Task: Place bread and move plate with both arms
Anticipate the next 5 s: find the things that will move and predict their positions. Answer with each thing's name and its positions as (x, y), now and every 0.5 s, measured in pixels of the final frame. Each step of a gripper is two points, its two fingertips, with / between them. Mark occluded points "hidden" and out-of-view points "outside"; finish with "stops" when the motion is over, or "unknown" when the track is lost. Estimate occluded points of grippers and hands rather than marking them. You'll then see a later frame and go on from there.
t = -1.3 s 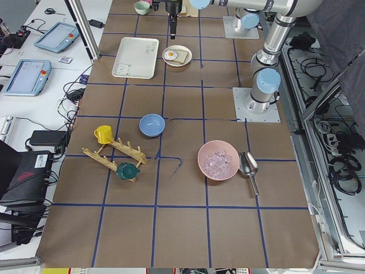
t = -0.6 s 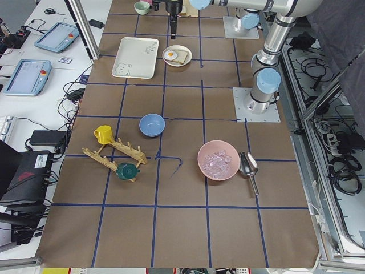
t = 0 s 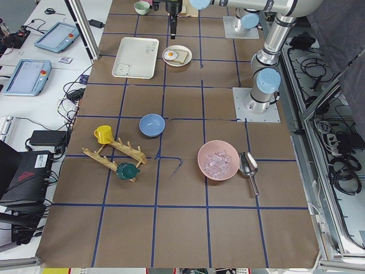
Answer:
robot's right gripper: outside outside outside outside outside outside outside (173, 3)/outside (176, 6)/(176, 3) (178, 7)/(178, 4) (179, 9)/(178, 6)

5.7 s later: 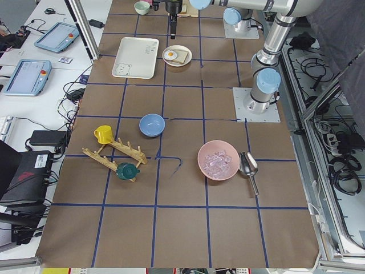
top bread slice: (180, 9) hidden hidden hidden hidden (172, 15) (175, 33) (176, 44) (175, 51) stops
robot's right gripper: (180, 8)/(180, 7) (181, 5)/(181, 5) outside outside outside (175, 16)/(175, 16) (179, 35)/(179, 35) (180, 47)/(180, 47) (178, 51)/(178, 51) (178, 53)/(178, 53) (177, 55)/(177, 55)

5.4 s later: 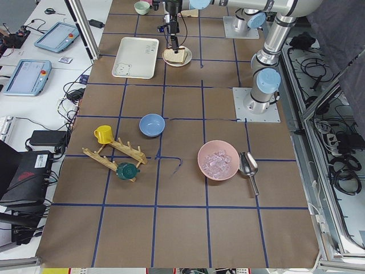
top bread slice: (174, 55) (174, 55) (175, 55) (175, 55) (175, 55) (175, 55) (175, 55) (175, 55) (175, 55) (169, 51) (150, 50)
round cream plate: (177, 56) (177, 56) (177, 56) (177, 56) (177, 56) (177, 56) (177, 56) (177, 56) (177, 56) (171, 51) (153, 50)
robot's left gripper: (173, 39)/(172, 28) (173, 39)/(172, 28) (173, 39)/(172, 28) (173, 39)/(172, 27) (173, 49)/(172, 37) (176, 65)/(175, 53) (177, 71)/(176, 60) (178, 71)/(177, 64) (177, 67)/(177, 67) (171, 61)/(171, 61) (150, 57)/(150, 57)
robot's right gripper: (177, 56)/(177, 56) (175, 54)/(175, 53) (172, 49)/(173, 47) (169, 43)/(170, 39) (164, 19)/(164, 15) outside outside stops

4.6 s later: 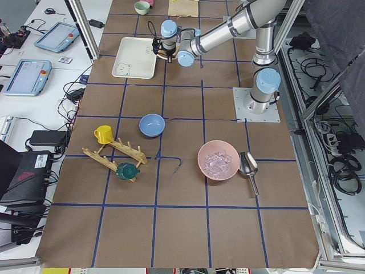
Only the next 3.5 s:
top bread slice: (168, 50) (147, 50) (135, 55) stops
round cream plate: (171, 50) (150, 50) (136, 55) stops
robot's left gripper: (169, 60)/(169, 60) (148, 57)/(148, 57) (139, 64)/(139, 63) (139, 66)/(138, 60) (147, 55)/(146, 42) (167, 40)/(165, 27) (180, 43)/(180, 31) (175, 43)/(175, 32)

